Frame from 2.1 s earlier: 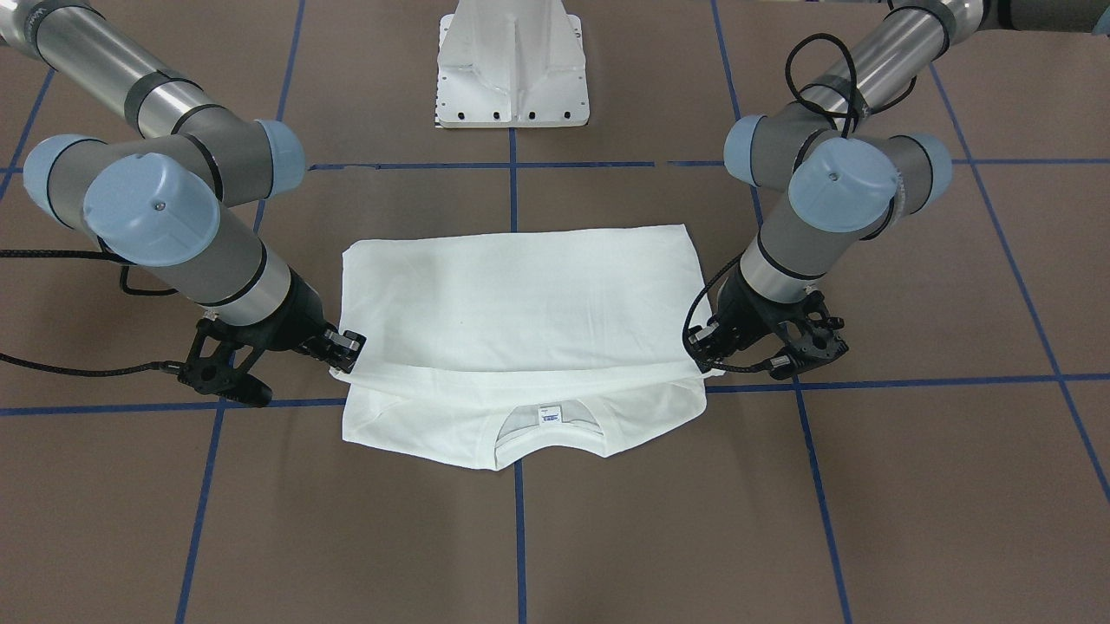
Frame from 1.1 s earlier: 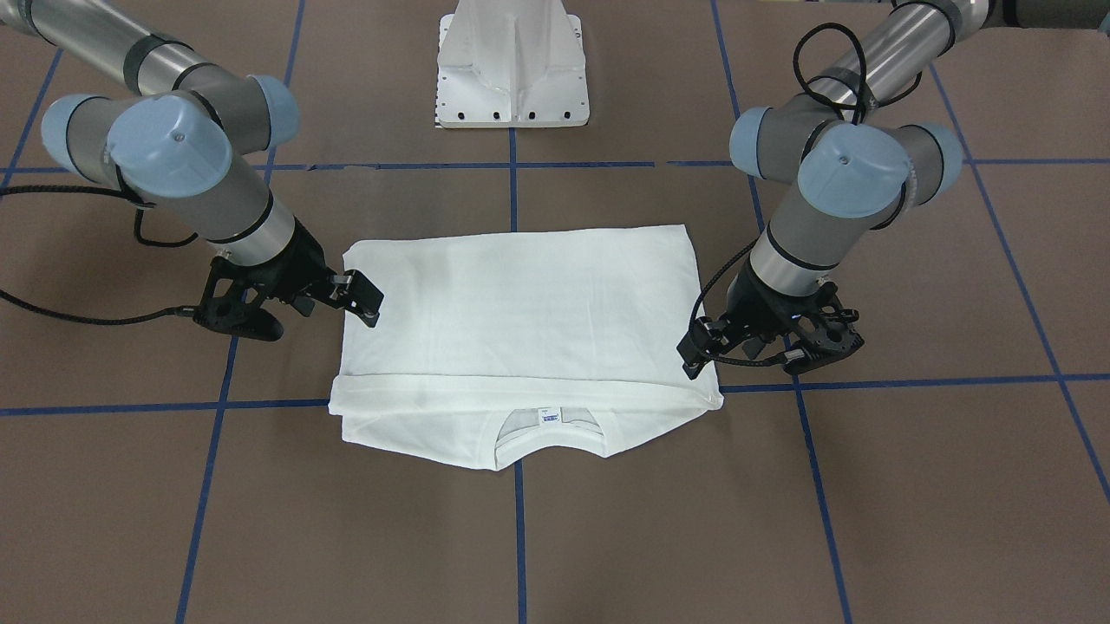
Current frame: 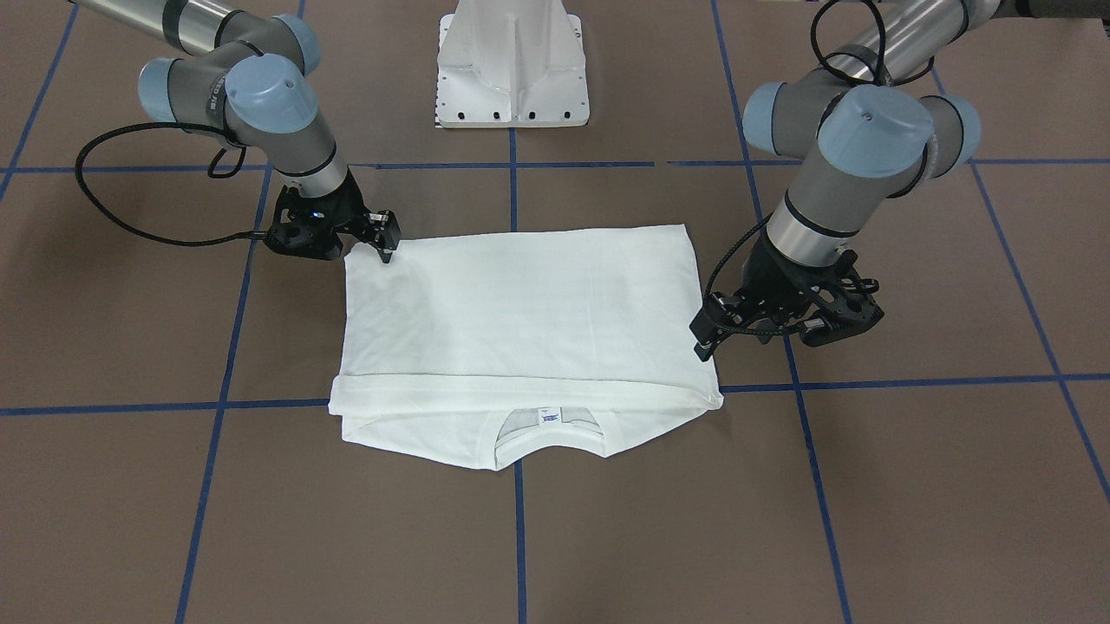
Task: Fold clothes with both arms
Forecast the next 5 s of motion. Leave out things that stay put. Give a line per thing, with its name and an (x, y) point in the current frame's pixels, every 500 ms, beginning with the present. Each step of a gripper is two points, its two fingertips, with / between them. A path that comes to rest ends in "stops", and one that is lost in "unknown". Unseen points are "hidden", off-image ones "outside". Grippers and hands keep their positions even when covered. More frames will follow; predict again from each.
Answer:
white T-shirt: (525, 340) (525, 340) (475, 324) (426, 290) (382, 242) (375, 229) (371, 220) (368, 211) stops
robot's left gripper: (757, 341)/(701, 356) (761, 344)/(706, 360) (761, 344)/(705, 359) (760, 334)/(703, 349) (764, 336)/(706, 351) (762, 335)/(705, 350) (732, 319)/(674, 330) (620, 231)/(567, 239) (572, 174)/(524, 184) (567, 179)/(521, 188) (560, 188)/(518, 196)
robot's right gripper: (387, 260)/(340, 253) (366, 262)/(362, 261) (321, 249)/(320, 248) (272, 204)/(270, 204) (280, 113)/(278, 113) (309, 70)/(307, 70) (366, 98)/(328, 93) (374, 140)/(321, 139) (363, 154)/(309, 154) (360, 164)/(306, 163) (355, 171)/(302, 168)

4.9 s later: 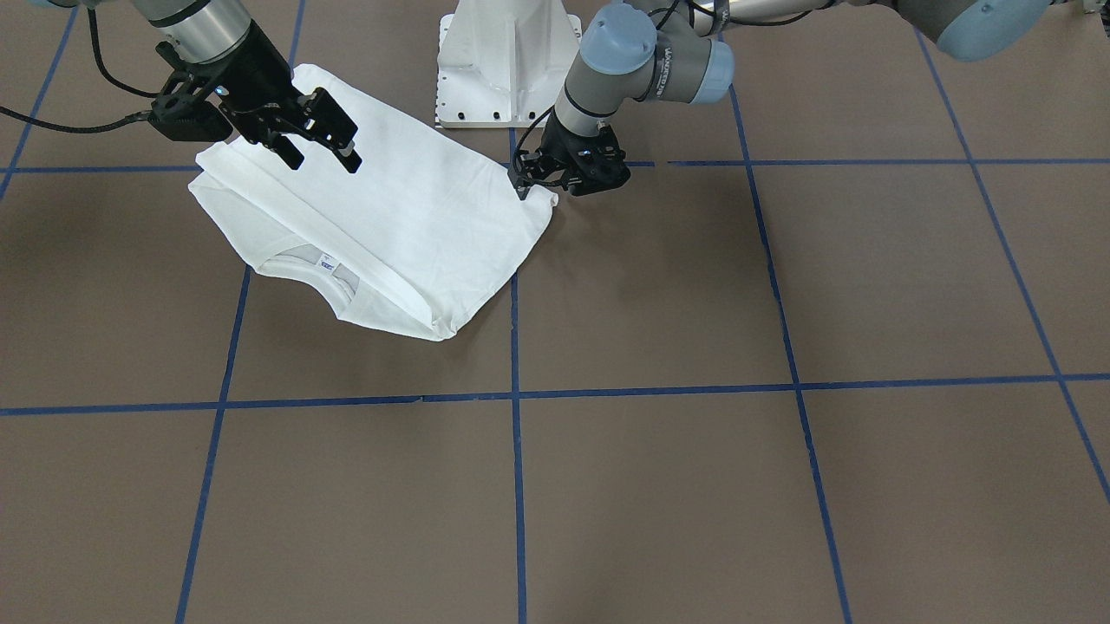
white T-shirt: (368, 210) (368, 210) (376, 215) (408, 242) (458, 285) (486, 319) (500, 348) (514, 376) stops
robot's left gripper: (561, 187)/(518, 195) (553, 193)/(524, 199) (542, 205)/(540, 205) (570, 246)/(569, 247) (623, 321)/(622, 321) (644, 422)/(642, 422) (630, 496)/(628, 496) (649, 515)/(627, 519) (715, 496)/(654, 504) (759, 413)/(698, 411) (780, 308)/(716, 297)
robot's right gripper: (356, 170)/(303, 168) (354, 172)/(301, 169) (352, 173)/(299, 170) (353, 173)/(300, 170) (355, 173)/(301, 170) (356, 172)/(302, 169) (356, 173)/(303, 170) (355, 178)/(302, 175) (360, 216)/(299, 215) (395, 268)/(325, 267) (452, 325)/(385, 324)

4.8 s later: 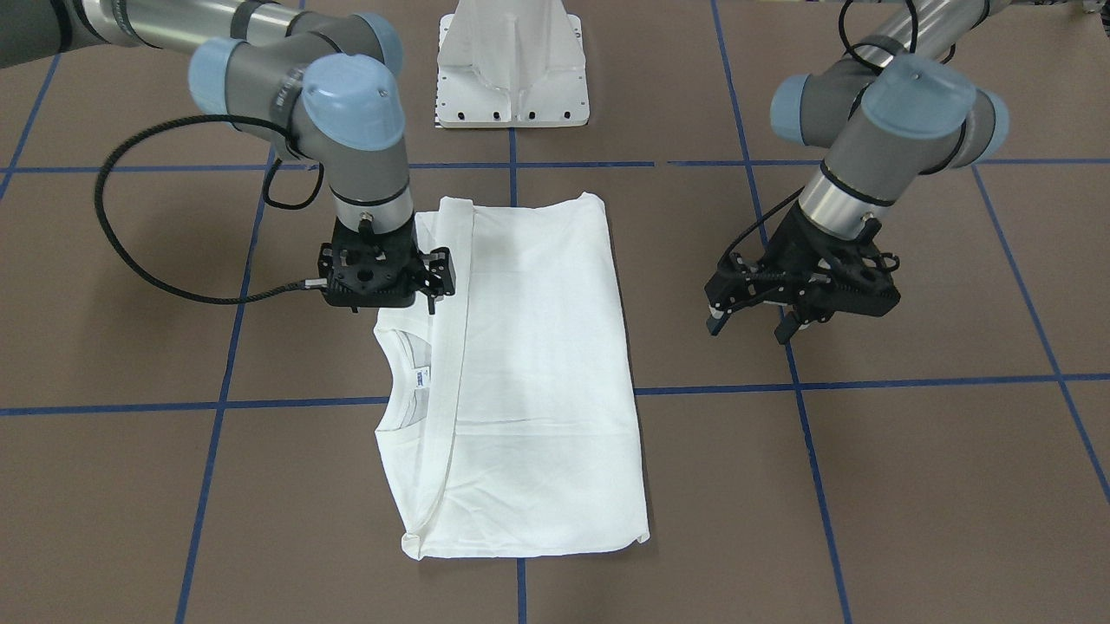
robot's left gripper: (774, 346)/(711, 338) (781, 291)/(717, 279) (780, 291)/(717, 279) (779, 292)/(716, 280) (776, 293)/(713, 282) (773, 294)/(710, 282) stops
robot's right gripper: (427, 308)/(358, 306) (469, 327)/(406, 327) (473, 316)/(412, 316) (472, 313)/(412, 313) (468, 313)/(409, 313) (456, 315)/(396, 314) (439, 318)/(378, 317) (392, 302)/(329, 303) (379, 283)/(314, 287) (434, 241)/(372, 251) (472, 215)/(416, 228)

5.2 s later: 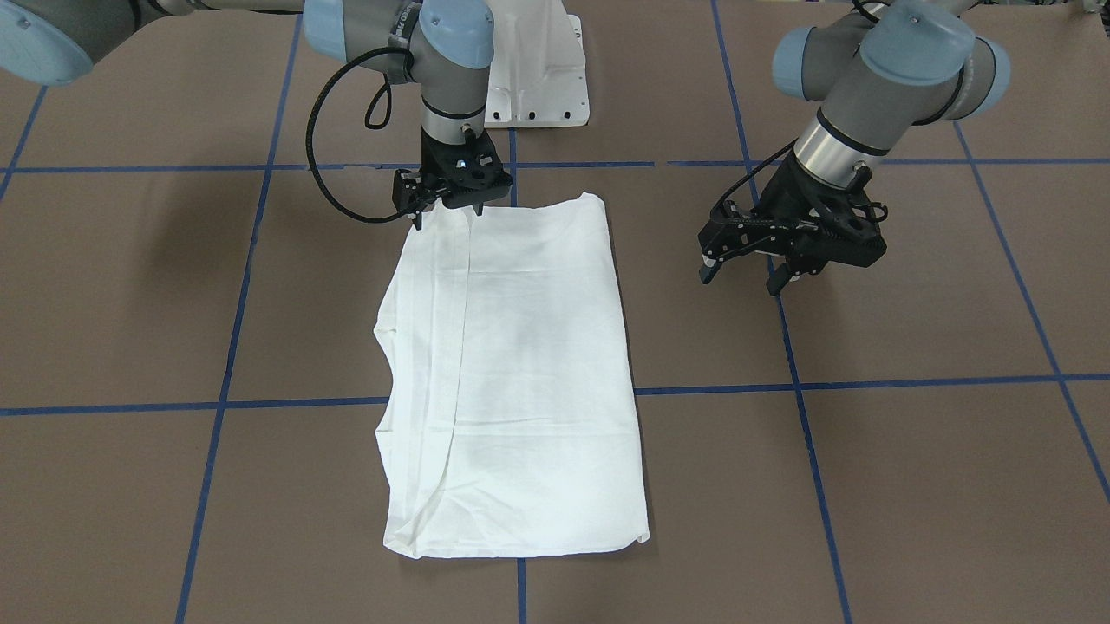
robot's right gripper: (475, 215)/(420, 228) (477, 216)/(424, 229) (473, 219)/(421, 231) (463, 225)/(411, 236) (454, 230)/(401, 241) (423, 239)/(367, 248) (371, 235)/(310, 243) (426, 247)/(363, 259) (470, 282)/(411, 295) (462, 286)/(404, 299) (451, 287)/(394, 298)

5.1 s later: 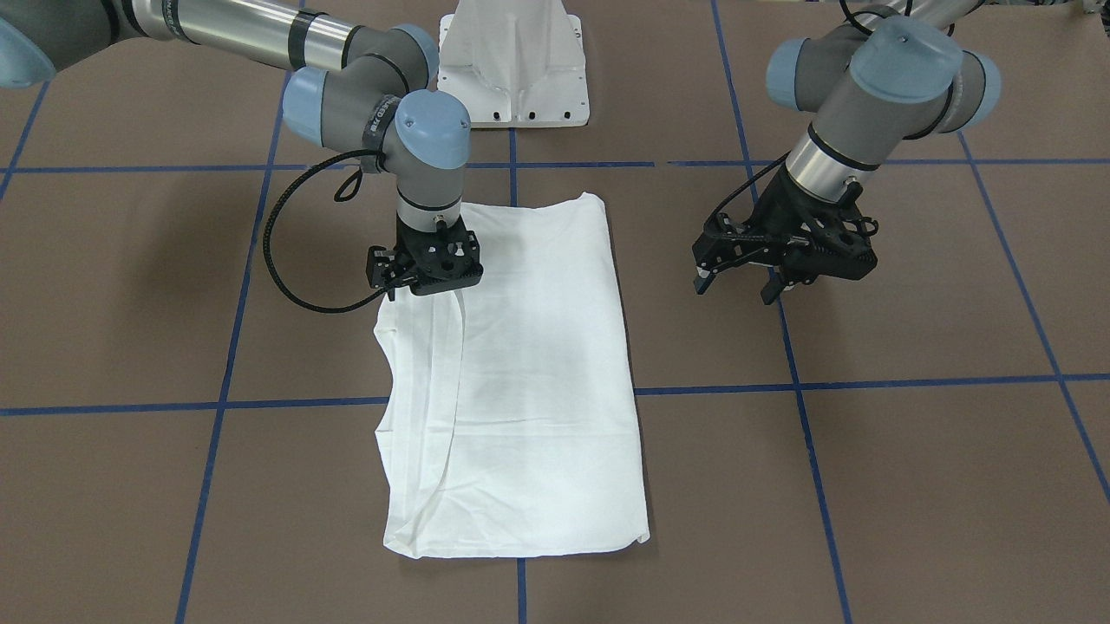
robot's left gripper: (761, 301)/(699, 291) (760, 303)/(698, 293) (758, 303)/(696, 293) (748, 298)/(687, 289) (664, 247)/(613, 247) (611, 211)/(564, 214) (602, 209)/(561, 213) (594, 213)/(565, 215) (582, 219)/(580, 219) stops
robot's right gripper: (450, 287)/(393, 298) (436, 296)/(377, 306) (390, 299)/(328, 307) (388, 277)/(322, 288) (400, 235)/(332, 248) (406, 216)/(338, 229) (417, 210)/(349, 225) (417, 211)/(349, 226) (427, 208)/(362, 216) (447, 203)/(391, 192) (448, 226)/(400, 202)

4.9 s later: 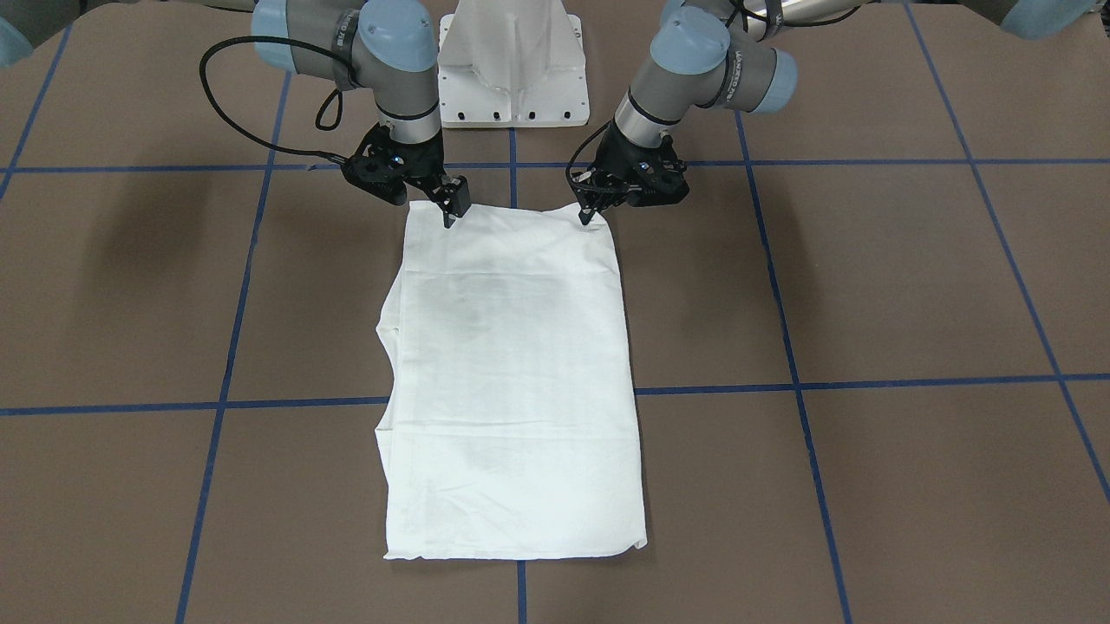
white T-shirt: (512, 383) (512, 383) (512, 383) (512, 383) (512, 383) (509, 382) (506, 381) (502, 374) (499, 343) (496, 311) (505, 238)
robot's left gripper: (584, 221)/(582, 222) (577, 221)/(575, 221) (576, 221)/(574, 221) (577, 222)/(575, 223) (578, 224)/(576, 224) (578, 224)/(576, 224) (578, 224)/(576, 224) (578, 224)/(576, 225) (578, 220)/(576, 220) (570, 156)/(568, 156) (566, 73)/(564, 73)
robot's right gripper: (448, 225)/(400, 201) (451, 223)/(404, 198) (450, 224)/(404, 200) (450, 225)/(405, 200) (449, 224)/(408, 202) (444, 223)/(413, 206) (444, 221)/(419, 208) (440, 214)/(437, 212) (445, 203)/(442, 202) (456, 147)/(452, 146) (453, 83)/(449, 83)

